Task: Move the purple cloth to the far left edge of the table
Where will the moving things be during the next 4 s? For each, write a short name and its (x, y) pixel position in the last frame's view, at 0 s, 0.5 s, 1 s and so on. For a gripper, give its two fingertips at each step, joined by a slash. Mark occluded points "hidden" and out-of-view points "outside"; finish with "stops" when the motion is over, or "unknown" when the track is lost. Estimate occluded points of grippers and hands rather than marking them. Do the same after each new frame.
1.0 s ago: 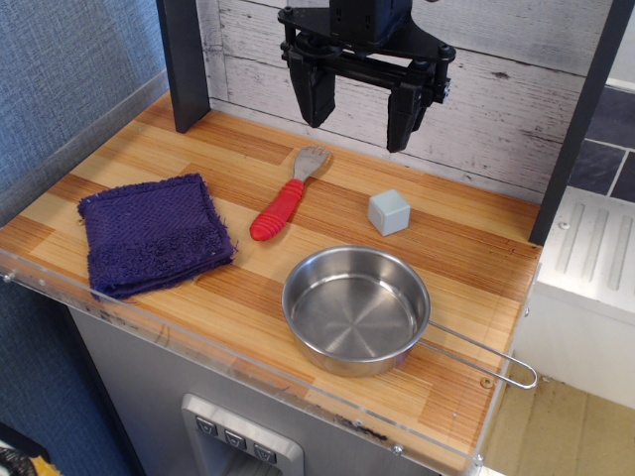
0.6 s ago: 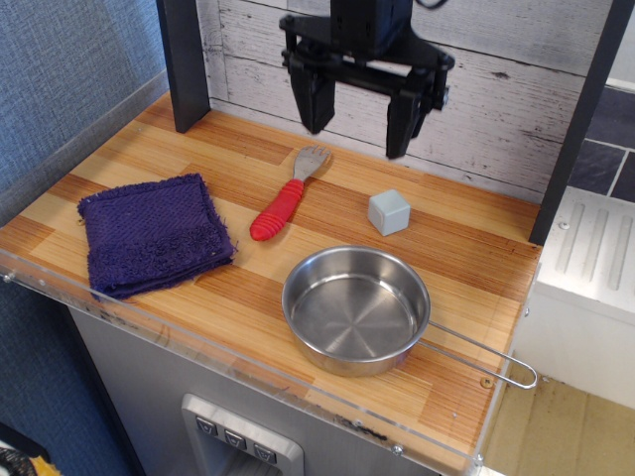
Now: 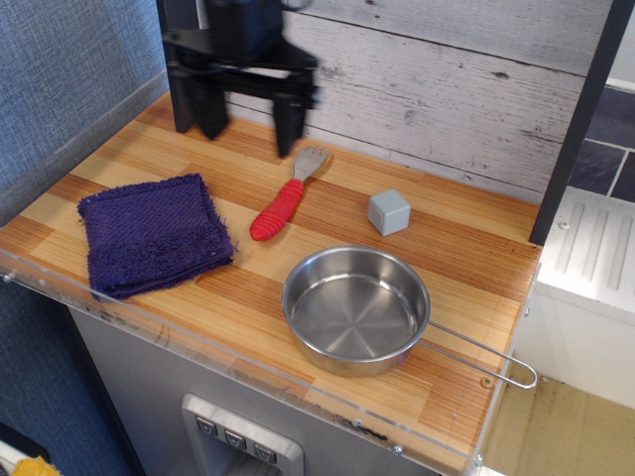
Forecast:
purple cloth: (154, 235) (154, 235) (155, 236) (168, 214) (197, 175) (207, 164) (217, 153) (234, 159) (237, 159)
black robot gripper: (212, 139)/(284, 157) (152, 207)/(222, 222) (119, 255)/(186, 269) (136, 233)/(200, 246) (169, 192)/(229, 205) (179, 181)/(239, 193) (189, 171)/(249, 181) (213, 152)/(275, 160) (214, 98)/(280, 102)

